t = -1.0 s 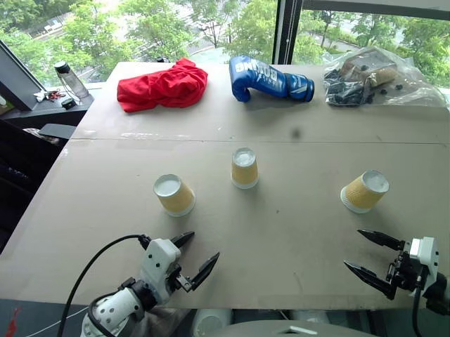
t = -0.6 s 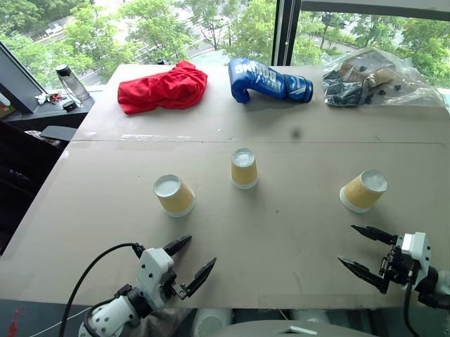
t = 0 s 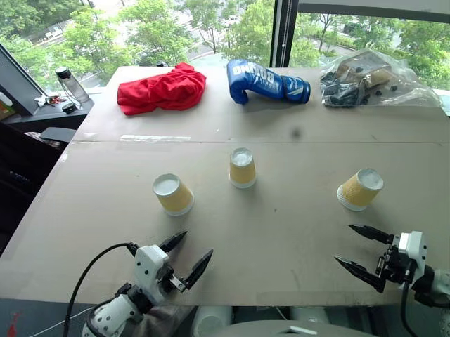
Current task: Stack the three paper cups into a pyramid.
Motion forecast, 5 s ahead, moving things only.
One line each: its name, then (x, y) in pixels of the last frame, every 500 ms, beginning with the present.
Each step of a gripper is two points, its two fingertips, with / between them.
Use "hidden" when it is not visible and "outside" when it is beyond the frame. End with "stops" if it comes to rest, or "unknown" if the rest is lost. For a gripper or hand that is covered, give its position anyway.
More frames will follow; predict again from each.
yellow paper cup: (174, 194) (174, 194) (174, 194) (179, 193) (208, 193) (251, 195) (244, 198) (236, 198) (231, 197) stops
yellow paper cup: (243, 167) (243, 167) (243, 167) (243, 167) (243, 167) (243, 167) (243, 167) (243, 167) (238, 167) (235, 166) (232, 165)
yellow paper cup: (361, 190) (361, 190) (361, 190) (361, 190) (361, 190) (361, 190) (361, 190) (361, 190) (355, 186) stops
left gripper: (188, 231)/(213, 249) (153, 208)/(188, 214) (146, 181)/(181, 189) (160, 176)/(187, 183) (198, 172)/(218, 183) (250, 172)/(264, 191) (242, 174)/(256, 192) (228, 165)/(248, 187) (178, 171)/(197, 197) (155, 172)/(174, 200) (154, 165)/(173, 194)
right gripper: (347, 225)/(334, 256) (328, 215)/(320, 256) (315, 200)/(305, 244) (315, 195)/(304, 238) (319, 192)/(307, 232) (330, 189)/(314, 225) (327, 184)/(310, 221) (319, 183)/(304, 218) (277, 155)/(261, 183) (242, 144)/(229, 169) (232, 144)/(220, 164)

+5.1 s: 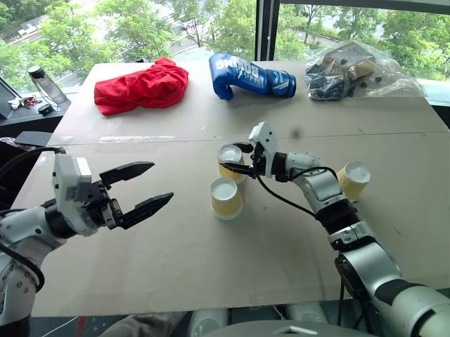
yellow paper cup: (232, 164) (247, 175) (260, 201) (262, 200) stops
yellow paper cup: (354, 185) (354, 185) (354, 185) (354, 185) (354, 185) (354, 185) (353, 185) (327, 169) (278, 169) (255, 175) (252, 174)
left gripper: (155, 164)/(174, 193) (168, 166)/(181, 199) (186, 172)/(189, 212) (196, 171)/(196, 211) (232, 150)/(229, 192) (236, 142)/(236, 179) (234, 135)/(237, 170) (221, 145)/(224, 181) (209, 164)/(212, 202) (202, 170)/(207, 209) (198, 170)/(204, 208)
right gripper: (231, 145)/(219, 163) (245, 154)/(235, 175) (255, 180)/(249, 204) (272, 173)/(261, 204) (350, 161)/(328, 187) (370, 164)/(342, 182) (368, 169)/(345, 181) (343, 149)/(323, 164) (290, 144)/(275, 168) (262, 148)/(251, 176) (260, 147)/(250, 176)

